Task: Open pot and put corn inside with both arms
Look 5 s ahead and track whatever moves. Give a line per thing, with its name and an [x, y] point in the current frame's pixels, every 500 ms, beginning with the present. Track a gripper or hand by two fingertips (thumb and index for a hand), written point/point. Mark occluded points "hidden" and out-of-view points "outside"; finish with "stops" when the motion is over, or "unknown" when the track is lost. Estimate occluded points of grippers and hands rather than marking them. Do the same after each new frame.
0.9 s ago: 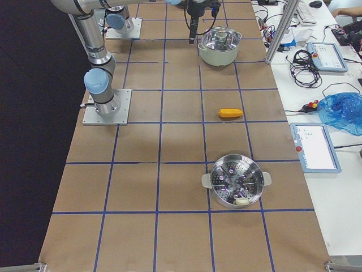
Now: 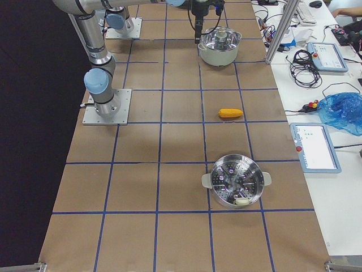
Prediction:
yellow corn cob: [230, 113] [230, 113] [230, 113] [230, 113] [230, 113] [231, 111] [237, 96] [240, 78] [233, 44] [227, 37] [223, 40]
glass pot lid: [221, 37] [221, 37] [221, 37] [221, 37] [221, 37] [221, 36] [221, 23] [220, 11] hidden hidden hidden
left gripper: outside outside outside [221, 33]/[221, 29] [223, 35]/[223, 31] [222, 33]/[222, 30] [222, 19]/[222, 17] [222, 7]/[222, 5] outside outside outside
right gripper: [197, 44]/[197, 40] [211, 66]/[213, 62] [225, 88]/[228, 84] [237, 108]/[240, 103] [233, 115]/[236, 110] [231, 116]/[234, 110] [236, 101]/[239, 95] [239, 84]/[241, 78] [231, 49]/[233, 43] [226, 41]/[227, 35] [222, 45]/[223, 39]

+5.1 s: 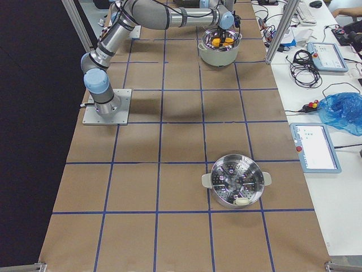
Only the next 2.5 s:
right gripper: [221, 46]/[222, 41] [220, 44]/[220, 39] [219, 34]/[219, 29] [202, 39]/[202, 36] [191, 45]/[192, 41] [191, 45]/[191, 41]
human hand: [334, 15]/[331, 14] [334, 15]/[331, 14] [334, 15]/[331, 14] [334, 15]/[331, 14] [336, 12]/[333, 11] [338, 10]/[334, 9]

